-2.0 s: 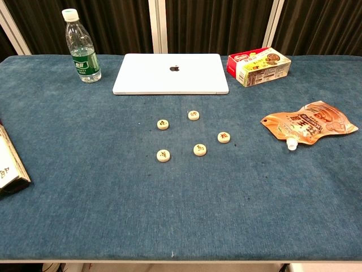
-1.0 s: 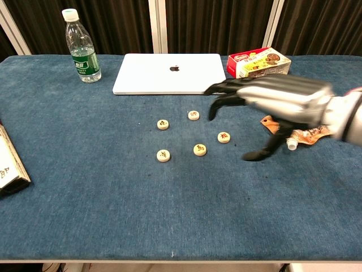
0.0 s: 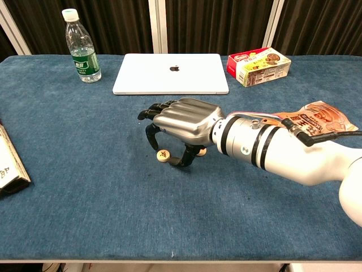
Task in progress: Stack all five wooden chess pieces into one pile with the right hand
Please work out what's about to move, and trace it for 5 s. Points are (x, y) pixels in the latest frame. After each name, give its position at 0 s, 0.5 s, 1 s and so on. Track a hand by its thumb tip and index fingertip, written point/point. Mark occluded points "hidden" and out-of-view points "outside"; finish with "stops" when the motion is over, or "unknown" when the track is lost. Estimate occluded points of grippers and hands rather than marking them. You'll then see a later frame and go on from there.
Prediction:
wooden chess piece with black character: (163, 156) (161, 152) (169, 116) (166, 117) (163, 121) stops
wooden chess piece with red character: hidden hidden (193, 116) (193, 116) (193, 116) (193, 116) (193, 116) (192, 116) (171, 112) (165, 116) (164, 117)
right robot hand: (170, 160)/(156, 149) (166, 157)/(157, 147) (173, 121)/(166, 112) (170, 122)/(162, 113) (167, 124)/(159, 115) (180, 117)/(167, 105) (196, 118)/(186, 107) (196, 121)/(188, 112) (174, 116)/(167, 107) (169, 120)/(161, 112) (169, 118)/(159, 108)

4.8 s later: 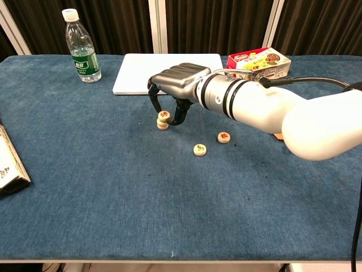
wooden chess piece with red character: (224, 138) (224, 138) (224, 138) (224, 138) (224, 136) (183, 104) (170, 110) (165, 113) stops
right robot hand: (168, 121)/(159, 112) (170, 115)/(158, 102) (227, 130)/(213, 117) (233, 140)/(220, 128) (228, 141)/(219, 132) (187, 109)/(179, 100) (173, 115)/(166, 106) (168, 117)/(160, 109) (167, 114)/(155, 102) (203, 120)/(187, 105) (215, 142)/(198, 125)

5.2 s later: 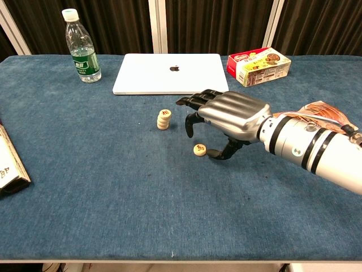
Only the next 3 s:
wooden chess piece with red character: (200, 150) (199, 150) (183, 117) (165, 103) (165, 107) stops
right robot hand: (208, 152)/(191, 136) (203, 156)/(193, 146) (187, 124)/(178, 112) (168, 108)/(161, 99) (168, 113)/(161, 104) (169, 110)/(159, 99) (169, 106)/(157, 93)

